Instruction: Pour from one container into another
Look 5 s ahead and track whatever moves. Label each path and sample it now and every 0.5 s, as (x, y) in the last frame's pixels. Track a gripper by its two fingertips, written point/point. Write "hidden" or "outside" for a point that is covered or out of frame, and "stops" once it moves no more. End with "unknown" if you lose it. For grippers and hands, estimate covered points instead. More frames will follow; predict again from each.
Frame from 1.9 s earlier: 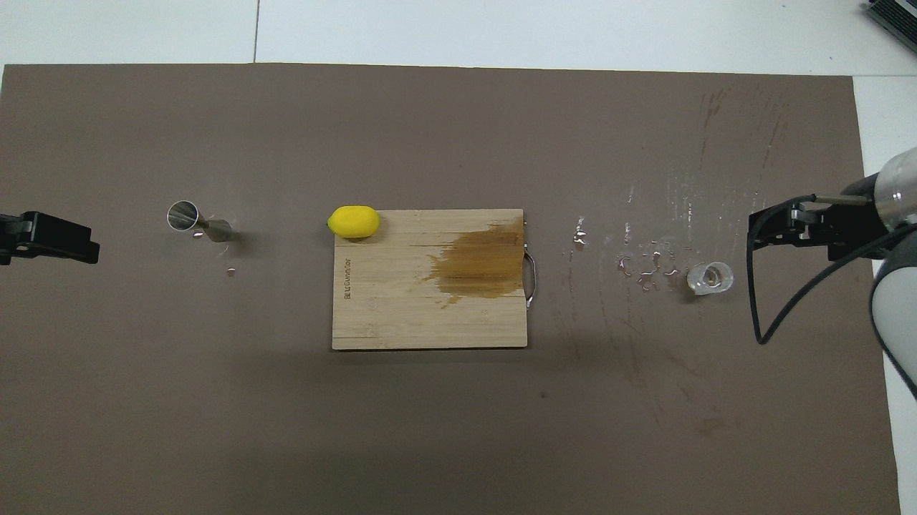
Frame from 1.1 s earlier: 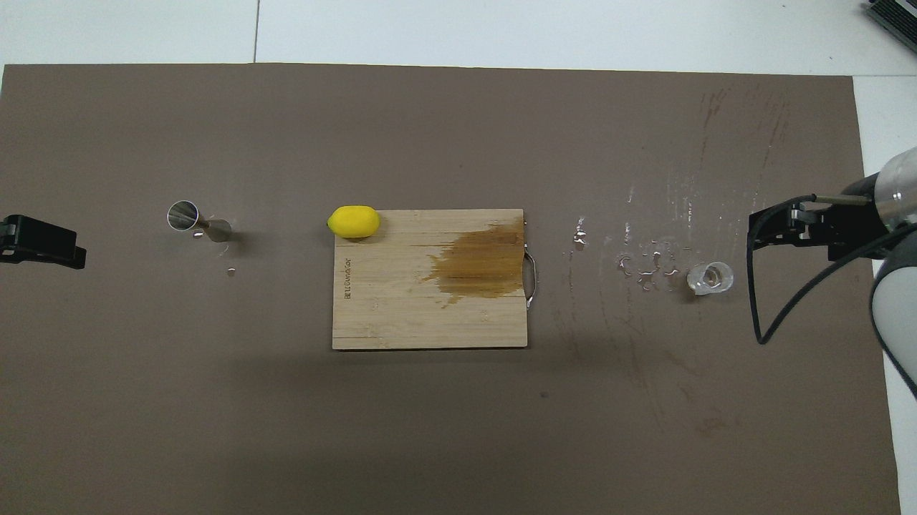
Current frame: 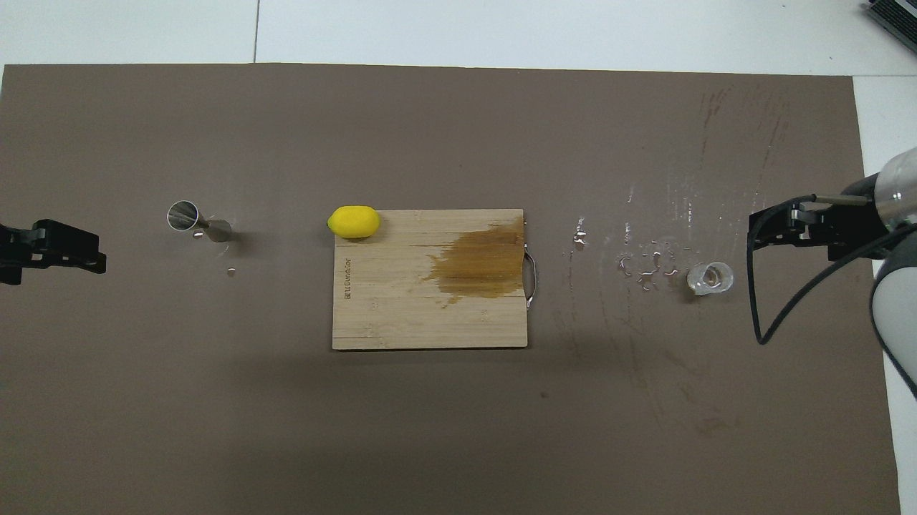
metal jigger: (199, 223) (199, 223) (199, 223) (199, 223) (199, 223) (199, 223) (199, 223) (199, 223) (199, 223) (199, 219) (243, 200)
robot's left gripper: (94, 263)/(14, 274) (144, 244)/(89, 286) (150, 218)/(125, 282) (124, 184)/(139, 239) (153, 187)/(173, 231) (169, 192)/(189, 236) (179, 198)/(198, 237) (178, 199)/(196, 236) (178, 197)/(195, 229) (183, 200)/(196, 223) (218, 168)/(230, 195)

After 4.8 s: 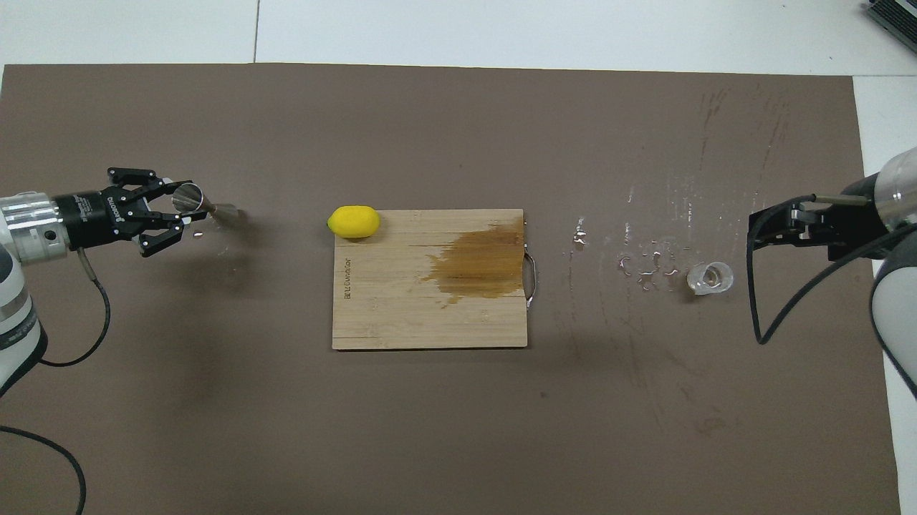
metal jigger: (203, 206) (327, 189) (432, 238) (496, 272) (490, 272) stops
robot's left gripper: (191, 184)/(203, 208) (323, 166)/(332, 196) (457, 202)/(469, 232) (492, 253)/(503, 281) (492, 257)/(503, 285) (467, 220)/(495, 274) (349, 133)/(391, 192) (161, 42)/(214, 113) (136, 69)/(157, 143) (116, 157)/(71, 206) (105, 244)/(32, 252)
robot's right gripper: (830, 251)/(753, 241) (830, 251)/(753, 241) (830, 251)/(753, 241) (830, 251)/(753, 241) (830, 251)/(753, 241) (830, 251)/(753, 241) (826, 261)/(764, 213) (797, 260)/(772, 200) (766, 267)/(757, 214) (742, 290)/(733, 241) (711, 301)/(702, 255)

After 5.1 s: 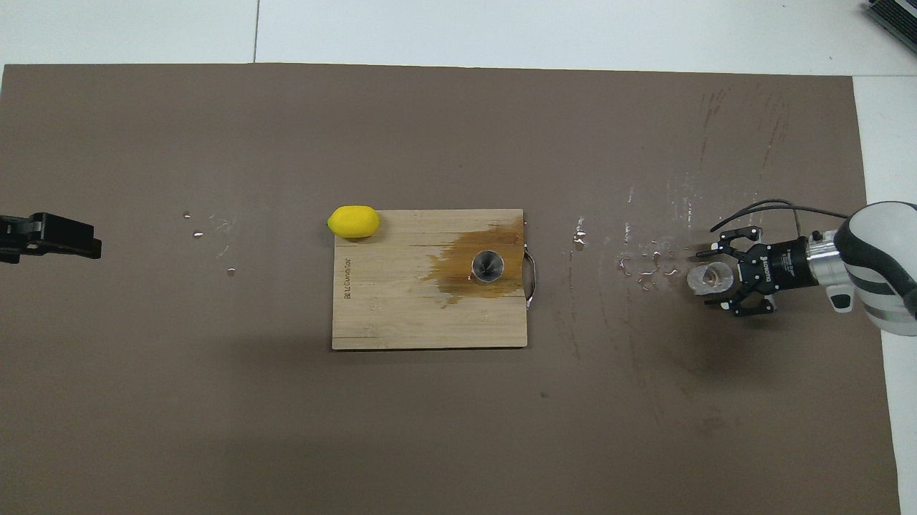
clear shot glass: (709, 278) (707, 270) (664, 251) (589, 234) (535, 228) (518, 234) (511, 240) (506, 248) (504, 251) (501, 256) (507, 247)
robot's left gripper: (92, 248)/(15, 254) (113, 257)/(32, 255) (87, 248)/(4, 250) (93, 256)/(12, 258) stops
robot's right gripper: (707, 300)/(698, 256) (694, 284)/(691, 258) (651, 265)/(648, 238) (557, 253)/(555, 224) (529, 246)/(527, 216) (516, 254)/(511, 224) (520, 257)/(511, 227) (520, 266)/(507, 237) (523, 266)/(510, 237) (509, 270)/(498, 240) (509, 267)/(501, 236)

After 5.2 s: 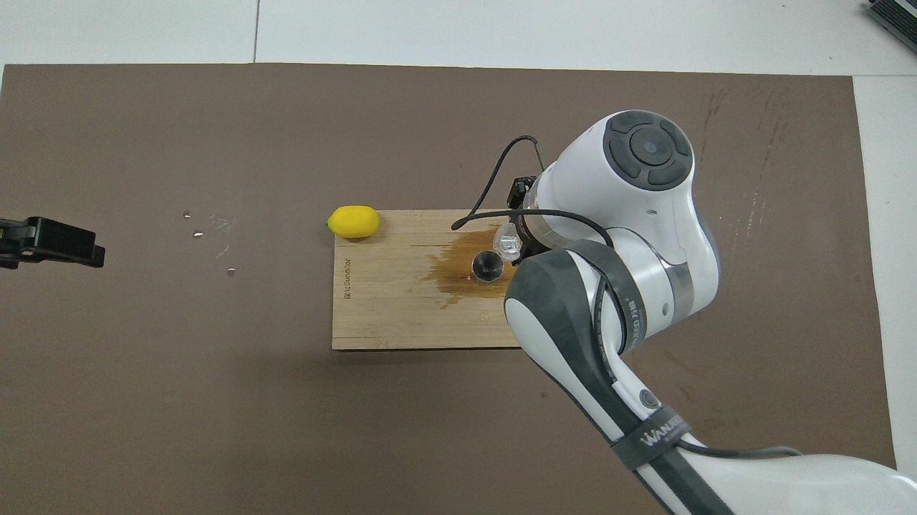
clear shot glass: (510, 242) (567, 219) (648, 226) (696, 255) (712, 267) stops
robot's right gripper: (518, 260)/(512, 229) (562, 242)/(559, 212) (632, 246)/(631, 217) (685, 272)/(681, 245) (701, 281)/(697, 254) (699, 287)/(695, 258) (733, 289)/(728, 238) (771, 277)/(750, 224) (725, 272)/(673, 244) (789, 227)/(718, 220) (866, 230)/(783, 222)

